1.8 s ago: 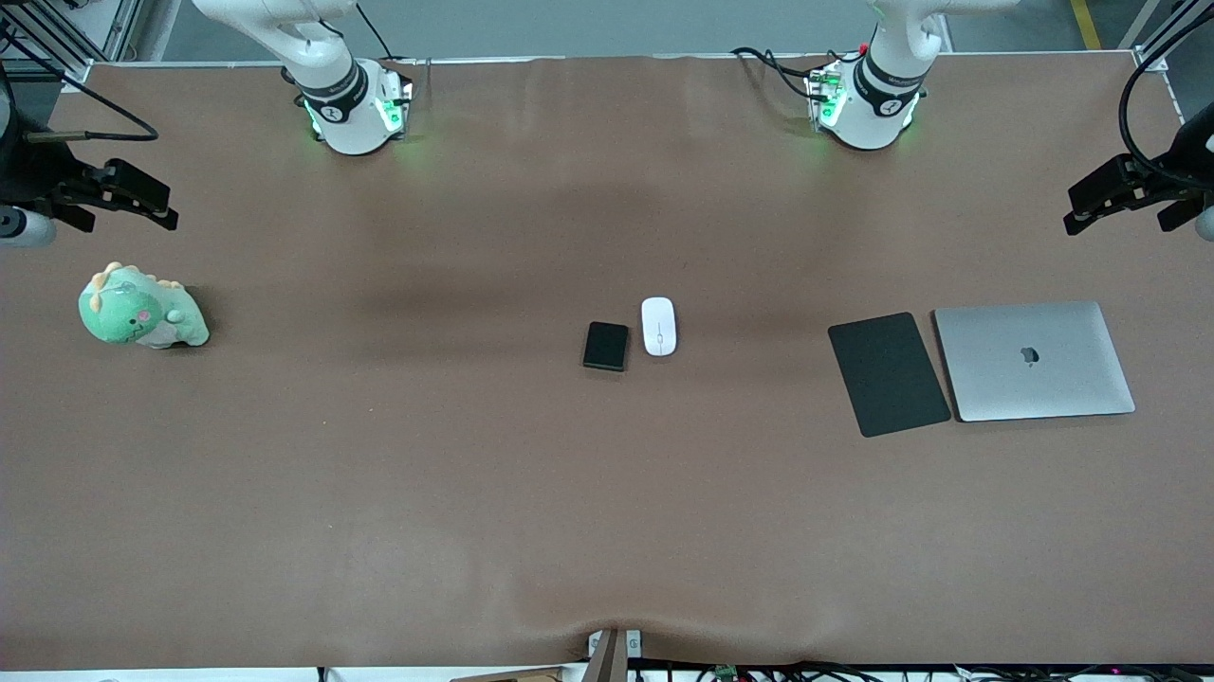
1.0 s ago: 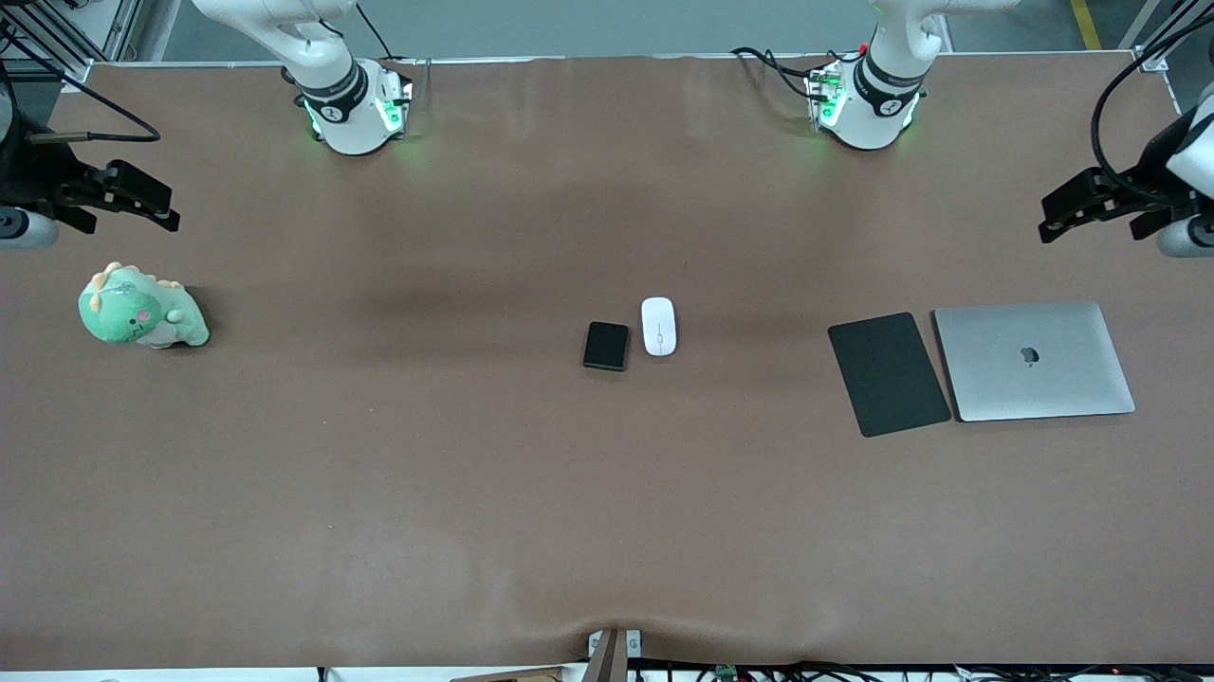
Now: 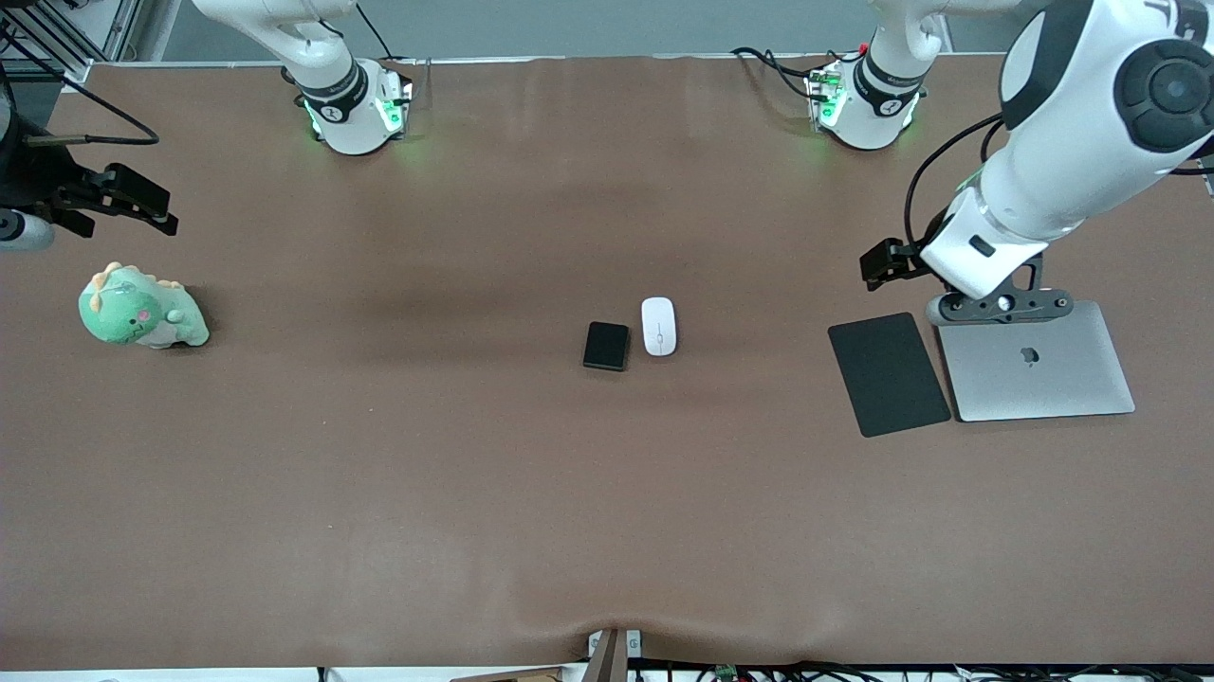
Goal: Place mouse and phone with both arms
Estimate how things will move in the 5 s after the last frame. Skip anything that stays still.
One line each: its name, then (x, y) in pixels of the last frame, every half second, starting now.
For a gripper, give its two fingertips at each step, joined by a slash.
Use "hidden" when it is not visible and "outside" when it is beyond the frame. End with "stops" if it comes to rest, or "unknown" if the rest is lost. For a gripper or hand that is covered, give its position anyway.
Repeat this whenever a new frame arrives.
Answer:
robot's left gripper: (872, 284)/(942, 282) (819, 298)/(888, 290) (812, 309)/(879, 303) (800, 331)/(864, 322) (769, 335)/(831, 328) (716, 336)/(772, 326) (665, 338)/(715, 328) (639, 337)/(686, 328) (639, 327)/(683, 320) (640, 325)/(681, 320) (643, 323)/(673, 320)
robot's right gripper: (96, 230)/(173, 228) (96, 232)/(173, 229) (90, 238)/(168, 236) (126, 253)/(201, 248) (145, 271)/(221, 263) (160, 286)/(234, 279) (212, 263)/(284, 251) (189, 302)/(259, 297) (227, 347)/(290, 341) (330, 399)/(387, 390) (395, 391)/(451, 381)

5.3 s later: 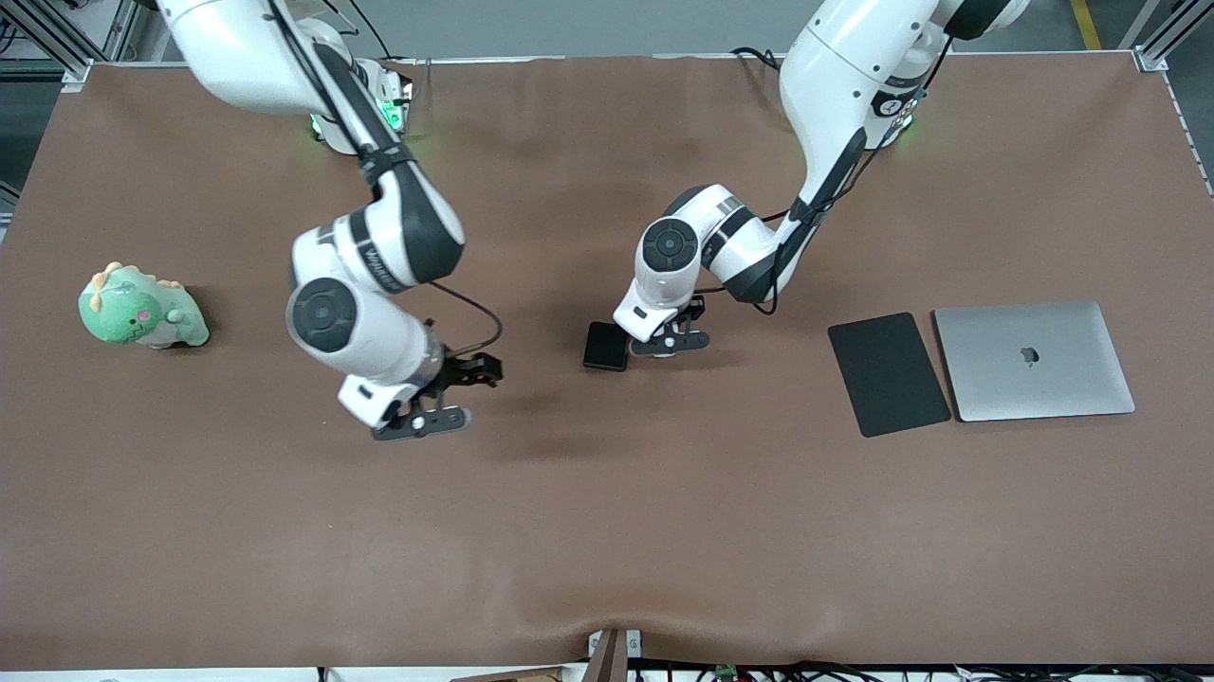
white computer mouse: hidden hidden (824, 341) (867, 343) (885, 346) (892, 352) (894, 358) stops
small black phone: (605, 347) (605, 347) (605, 347) (605, 347) (605, 347) (605, 347) (605, 347) (593, 354) (523, 386) (404, 411) (319, 393)
robot's left gripper: (645, 325)/(675, 322) (726, 339)/(761, 337) (813, 345)/(848, 341) (857, 346)/(892, 340) (880, 348)/(913, 341) (884, 353)/(917, 347) (892, 359)/(924, 354) (884, 362)/(916, 359) (878, 363)/(910, 360) stops
robot's right gripper: (435, 391)/(490, 381) (490, 366)/(543, 361) (551, 350)/(603, 352) (562, 361)/(612, 364) (579, 360)/(628, 363) (580, 358)/(628, 361) (578, 358)/(625, 361) (576, 366)/(616, 369) (491, 398)/(535, 407) (356, 449)/(398, 460) (272, 431)/(315, 431)

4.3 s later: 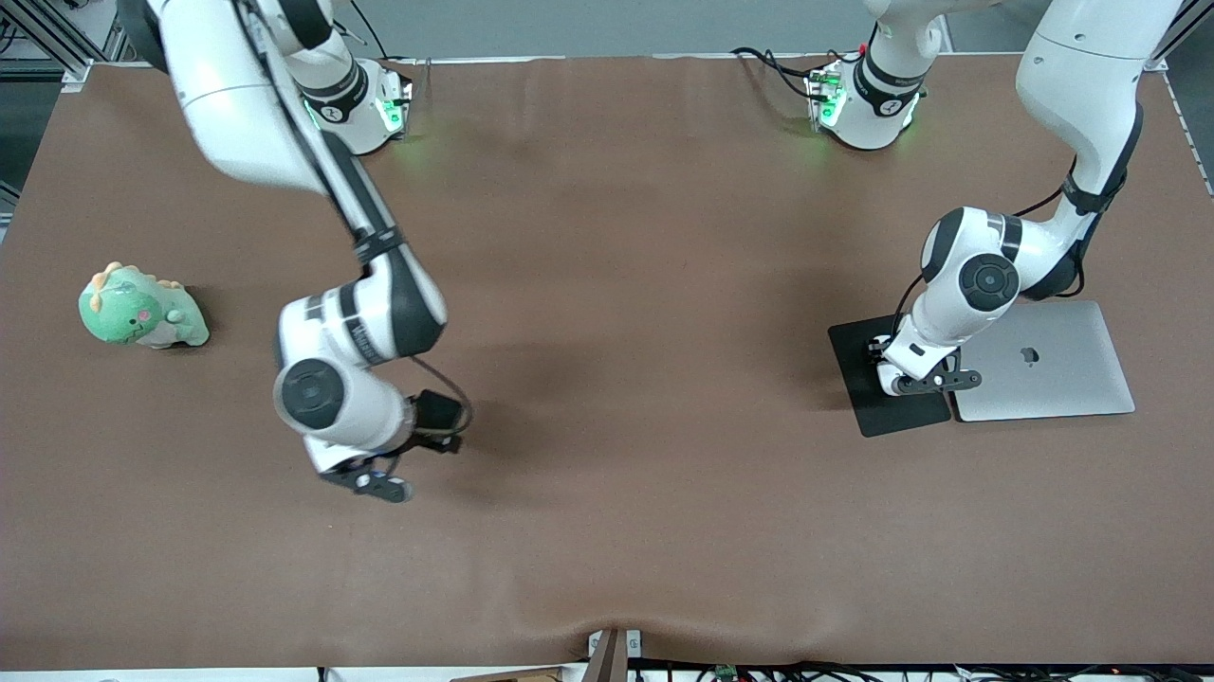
small black phone: (434, 417) (349, 399) (264, 382) (231, 370) (234, 361) (236, 352) stops
robot's left gripper: (876, 363)/(908, 360) (873, 363)/(905, 360) (874, 364)/(906, 361) (882, 381)/(932, 375) (935, 365)/(999, 355) (980, 331)/(1056, 319) (1024, 298)/(1110, 288) (1036, 284)/(1124, 275) (1037, 278)/(1126, 269) (1035, 267)/(1127, 259) (1021, 238)/(1114, 233)
robot's right gripper: (403, 432)/(446, 444) (300, 448)/(342, 452) (226, 403)/(268, 398) (198, 388)/(240, 384) (205, 367)/(244, 367) (208, 361)/(251, 361) (194, 368)/(242, 368) (179, 366)/(235, 362) (114, 306)/(184, 300) (53, 266)/(132, 263) (72, 238)/(145, 242)

